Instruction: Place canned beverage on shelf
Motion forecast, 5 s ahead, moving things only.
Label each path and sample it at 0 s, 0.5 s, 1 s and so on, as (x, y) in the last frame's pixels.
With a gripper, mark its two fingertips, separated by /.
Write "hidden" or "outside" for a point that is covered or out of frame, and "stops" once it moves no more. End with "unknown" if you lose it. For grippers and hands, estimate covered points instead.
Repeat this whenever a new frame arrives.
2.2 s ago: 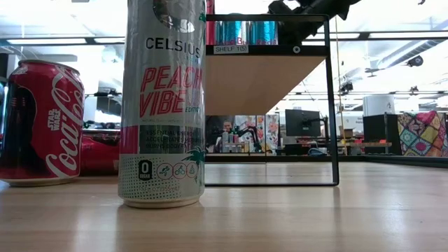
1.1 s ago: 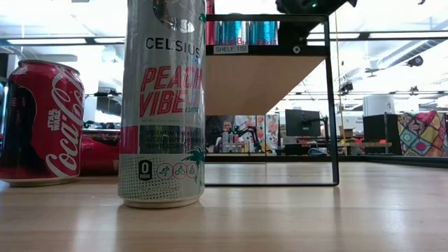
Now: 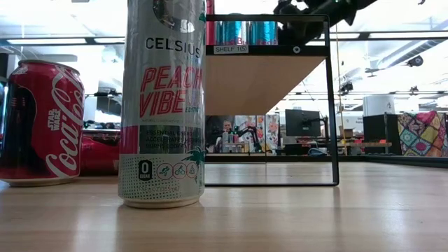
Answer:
robot's right gripper: (261, 59)/(261, 59) (253, 55)/(253, 55) (250, 52)/(250, 52) (249, 52)/(249, 52) (248, 51)/(248, 51) (251, 49)/(251, 49) (251, 48)/(251, 48) (249, 45)/(249, 45) (252, 51)/(252, 51) (253, 59)/(253, 59) (248, 63)/(248, 63)

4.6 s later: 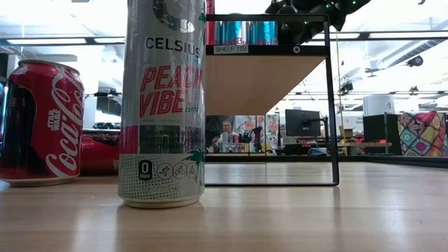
robot's left gripper: outside outside outside (169, 21)/(172, 9) (132, 48)/(132, 36) (88, 23)/outside (77, 35)/(63, 12) (73, 47)/(42, 26) (71, 77)/(39, 66) (72, 100)/(40, 95) (71, 96)/(48, 92)
robot's right gripper: (252, 60)/(252, 60) (247, 63)/(247, 63) (255, 54)/(255, 54) (266, 27)/(266, 27) (271, 11)/(271, 11) (275, 7)/(275, 7) (287, 9)/(287, 9) stops

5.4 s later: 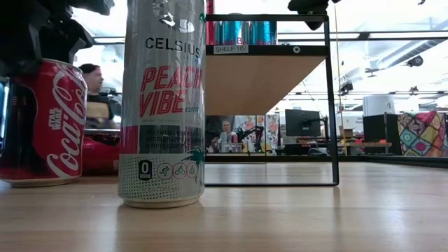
red Star Wars Coca-Cola can: (43, 123) (46, 55) (48, 90) (49, 125) (55, 125) (60, 125) (61, 119) (61, 70) (64, 6) hidden hidden
robot's left gripper: (71, 95)/(47, 91) (78, 39)/(57, 23) (74, 82)/(53, 82) (85, 81)/(62, 84) (73, 77)/(61, 81) (91, 110)/(89, 109) (97, 109)/(96, 107) (95, 79)/(92, 73) outside outside outside

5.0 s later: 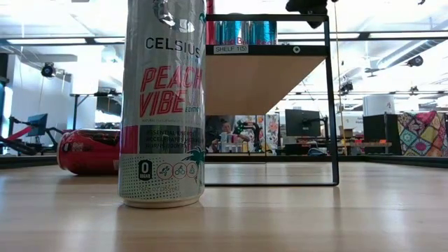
robot's right gripper: (288, 9)/(288, 9) (303, 5)/(303, 5) outside outside outside outside outside outside outside stops

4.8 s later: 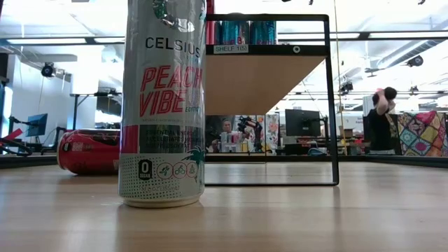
red Star Wars Coca-Cola can: hidden hidden hidden (285, 0) (287, 1) (287, 4) (287, 11) (289, 13) (281, 16) (278, 17) (278, 18)
robot's right gripper: outside outside outside outside outside/(269, 1) outside/(265, 20) (280, 5)/(270, 29) (280, 8)/(273, 30) (271, 25)/(269, 44) (264, 32)/(265, 49) (263, 34)/(264, 53)

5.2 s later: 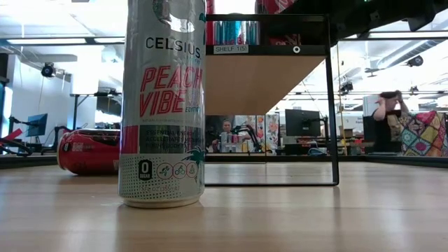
red Star Wars Coca-Cola can: (279, 18) (278, 18) (278, 18) (278, 18) (278, 18) (278, 18) (278, 18) (276, 20) (271, 23) (267, 26) (264, 28)
robot's right gripper: (263, 34)/(264, 53) (264, 15)/(265, 38) outside/(263, 16) outside outside (316, 5)/(316, 5) outside outside (262, 11)/(262, 11) outside (303, 11)/(303, 11)

